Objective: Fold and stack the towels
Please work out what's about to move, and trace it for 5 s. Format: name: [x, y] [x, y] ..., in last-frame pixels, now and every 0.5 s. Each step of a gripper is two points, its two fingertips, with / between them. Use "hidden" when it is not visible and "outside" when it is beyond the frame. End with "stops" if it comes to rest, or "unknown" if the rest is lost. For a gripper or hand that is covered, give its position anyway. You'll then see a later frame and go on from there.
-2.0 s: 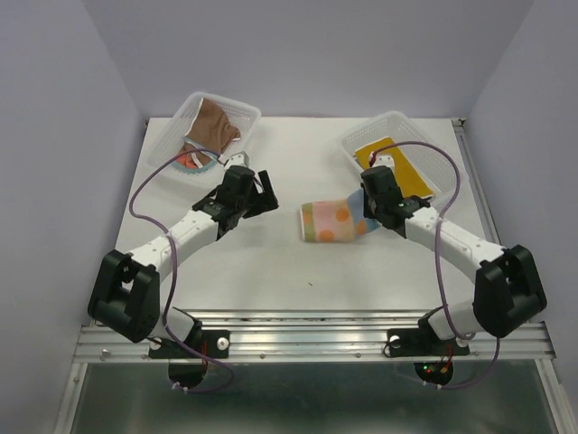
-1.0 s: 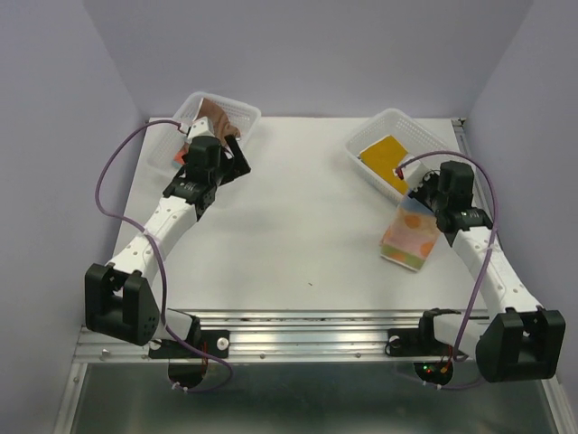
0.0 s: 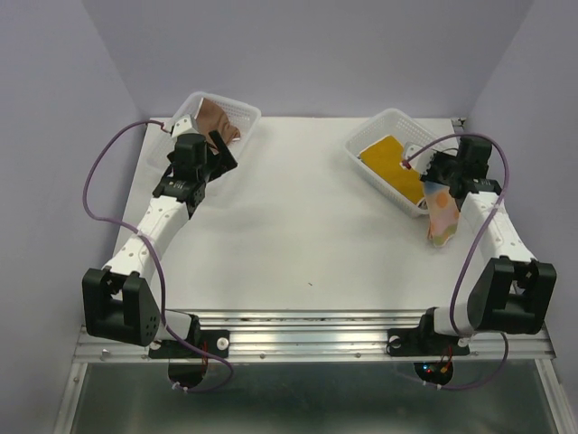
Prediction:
pastel towel with orange dots: [442, 212] [430, 188] [406, 179] [403, 175] stops
brown and red bear towel: [207, 137] [207, 137] [207, 137] [207, 137] [207, 137] [207, 137] [208, 136] [206, 128] [224, 90] [279, 203] [287, 228]
robot's left gripper: [203, 168]/[230, 156] [203, 172]/[229, 159] [202, 175]/[228, 162] [202, 176]/[227, 162] [192, 134]/[218, 121] [187, 145]/[211, 137] [188, 151]/[207, 145] [200, 141]/[200, 141] [203, 71]/[204, 71] [219, 192]/[247, 181] [222, 237]/[248, 224]
robot's right gripper: [433, 161]/[433, 161] [410, 142]/[410, 142] [391, 145]/[391, 145] [380, 143]/[393, 117] [395, 97]/[427, 90] [395, 131]/[419, 137] [400, 141]/[423, 152] [399, 146]/[421, 156] [398, 155]/[419, 163] [384, 181]/[405, 188] [322, 236]/[349, 234]

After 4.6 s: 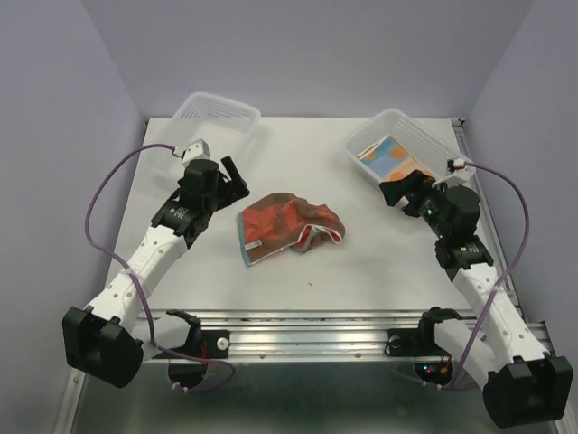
brown and red bear towel: [287, 226] [287, 228] [288, 230] [297, 232] [307, 233] [327, 236] [330, 235] [334, 236] [337, 238] stops
robot's left gripper: [217, 195]/[245, 183] [222, 240]/[248, 227] [232, 267]/[254, 255] [261, 264]/[261, 264] [297, 266]/[297, 266] [331, 242]/[331, 242] [340, 196]/[340, 196] [353, 224]/[359, 225] [314, 234]/[337, 237] [315, 255]/[340, 260] [322, 253]/[346, 258]
robot's right gripper: [379, 184]/[400, 190] [320, 240]/[347, 237] [313, 270]/[343, 266] [311, 259]/[340, 257] [317, 260]/[345, 260] [336, 247]/[363, 252] [351, 243]/[379, 249] [353, 242]/[383, 249] [355, 219]/[382, 230] [346, 189]/[369, 201] [349, 196]/[368, 205]

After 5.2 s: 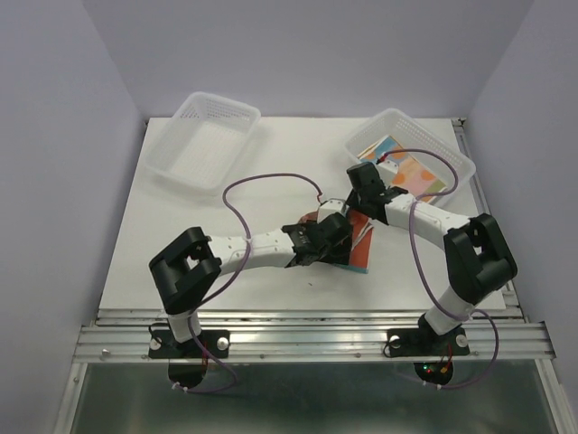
brown and red bear towel: [339, 239] [339, 239] [340, 239] [338, 240] [337, 241] [337, 232] [296, 232] [294, 253] [298, 278] stops
robot's left gripper: [324, 252]/[347, 256] [318, 250]/[340, 251] [318, 253]/[327, 254] [317, 244]/[318, 244] [312, 250]/[312, 250] [302, 210]/[302, 210] [294, 186]/[294, 186] [321, 210]/[321, 210] [299, 228]/[299, 228] stops
robot's right gripper: [355, 199]/[365, 204] [361, 200]/[361, 200] [362, 202]/[362, 202] [362, 201]/[362, 201] [363, 201]/[363, 201] [368, 182]/[368, 182] [395, 149]/[395, 149] [368, 187]/[368, 187] [342, 221]/[362, 220] [340, 243]/[361, 238] [335, 254]/[353, 250]

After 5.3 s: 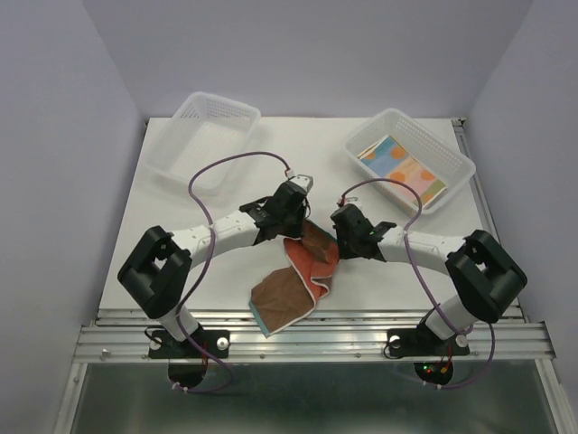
brown and red bear towel: [298, 278] [302, 266] [317, 252] [329, 253] [326, 218] [337, 175] [363, 223] [318, 230] [299, 217] [297, 214] [296, 222]
robot's left gripper: [302, 229]/[302, 229] [300, 214]/[300, 214] [324, 227]/[324, 227] [313, 234]/[313, 234] [328, 142]/[328, 142] [300, 145]/[300, 145] [322, 192]/[322, 192] [293, 154]/[293, 154] [274, 151]/[274, 151] [269, 151]/[269, 151] [270, 171]/[270, 171]
robot's right gripper: [342, 252]/[343, 252] [348, 217]/[348, 217] [358, 195]/[358, 195] [374, 200]/[374, 200] [366, 132]/[366, 132] [392, 112]/[392, 112] [401, 150]/[401, 150] [365, 152]/[365, 152] [341, 152]/[341, 152] [334, 137]/[334, 137] [327, 166]/[327, 166]

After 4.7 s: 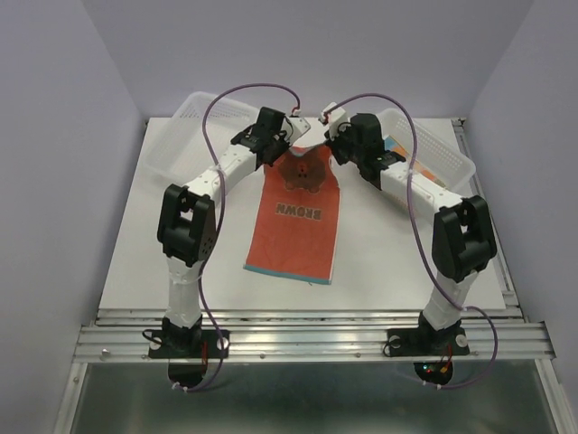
brown and red bear towel: [297, 215] [296, 226] [294, 236] [293, 240] stops
robot's left gripper: [269, 153]/[269, 153] [274, 168]/[274, 168] [268, 191]/[268, 191] [266, 213]/[266, 213] [262, 222]/[262, 222] [261, 251]/[261, 251] [257, 248]/[255, 277] [259, 186]/[272, 214] [283, 85]/[313, 101] [247, 195]/[276, 193] [242, 201]/[265, 198]
robot's right gripper: [328, 146]/[328, 146] [327, 177]/[327, 177] [318, 214]/[318, 214] [321, 233]/[321, 233] [317, 243]/[317, 243] [320, 252]/[320, 252] [320, 276]/[326, 264] [320, 250]/[342, 233] [330, 225]/[359, 224] [329, 224]/[358, 225] [328, 218]/[354, 218]

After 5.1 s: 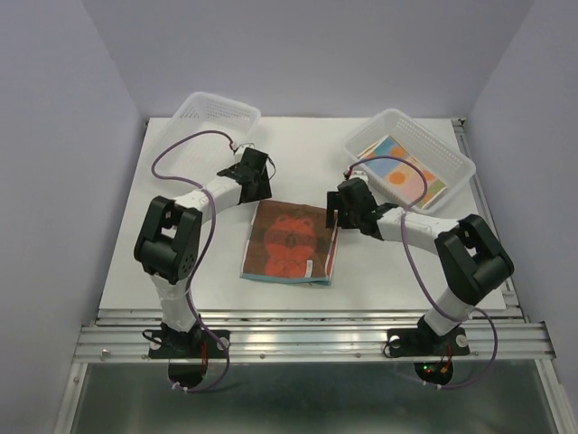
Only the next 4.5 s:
brown and red bear towel: [290, 243] [290, 243] [290, 243] [291, 243] [292, 242] [294, 241] [293, 246] [291, 252] [291, 258] [291, 262]
robot's left gripper: [243, 198]/[264, 195] [249, 198]/[261, 195] [259, 198]/[259, 198] [252, 191]/[260, 188] [259, 207]/[263, 206] [264, 206]/[264, 206] [258, 218]/[258, 218] [247, 232]/[247, 232] [243, 251]/[243, 251] [235, 270]/[245, 263]
robot's right gripper: [329, 218]/[352, 218] [337, 214]/[346, 214] [337, 215]/[338, 215] [338, 212]/[338, 212] [339, 212]/[339, 212] [341, 211]/[341, 211] [335, 224]/[335, 224] [329, 253]/[329, 253] [328, 273]/[328, 273] [319, 291]/[337, 285]

